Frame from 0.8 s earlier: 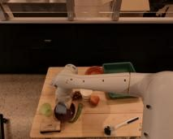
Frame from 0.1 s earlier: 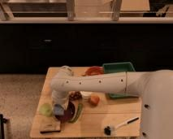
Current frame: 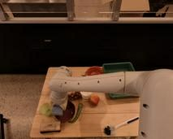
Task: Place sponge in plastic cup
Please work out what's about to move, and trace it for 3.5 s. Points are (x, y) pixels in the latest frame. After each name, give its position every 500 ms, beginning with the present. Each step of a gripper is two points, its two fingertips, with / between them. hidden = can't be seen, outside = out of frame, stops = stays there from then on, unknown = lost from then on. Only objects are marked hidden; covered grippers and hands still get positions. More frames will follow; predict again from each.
blue-gray sponge: (57, 110) (49, 111) (45, 112) (44, 112) stops
robot's right gripper: (57, 107)/(55, 106) (48, 107)/(46, 107) (43, 109)/(41, 109) (42, 109)/(40, 109) (41, 109)/(39, 109) (46, 108)/(33, 109) (50, 107)/(28, 109) (50, 107)/(28, 108)

